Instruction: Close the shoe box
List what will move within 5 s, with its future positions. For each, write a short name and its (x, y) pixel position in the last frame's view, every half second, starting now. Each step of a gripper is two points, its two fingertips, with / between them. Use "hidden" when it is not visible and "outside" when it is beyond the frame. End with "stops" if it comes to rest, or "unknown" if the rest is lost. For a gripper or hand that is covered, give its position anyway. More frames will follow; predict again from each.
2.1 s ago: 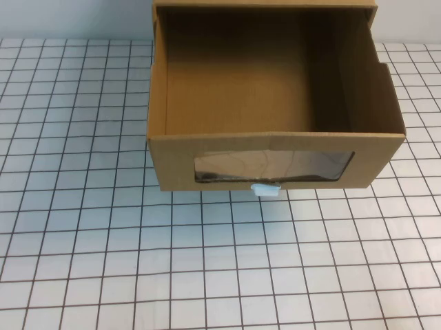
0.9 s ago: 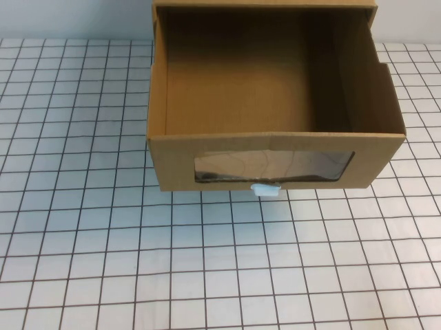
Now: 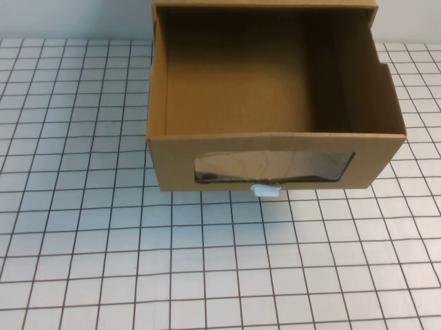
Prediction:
brown cardboard shoe box drawer with window: (270, 101) (270, 101) (270, 101) (270, 101) (266, 99) (262, 79) (259, 64) (257, 61) (255, 57) (256, 50) (256, 48)
right gripper: outside outside outside outside (247, 174)/(250, 165) (231, 100)/(234, 92) (233, 59)/(236, 52) (231, 52)/(234, 45) (258, 50)/(260, 43) (281, 29)/(282, 21) outside

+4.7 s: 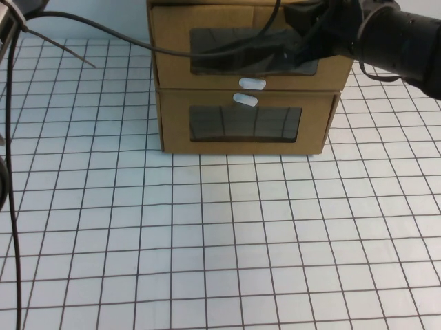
right gripper: (285, 16)/(285, 8) outside outside outside outside outside (402, 313)/(411, 300) outside outside outside outside

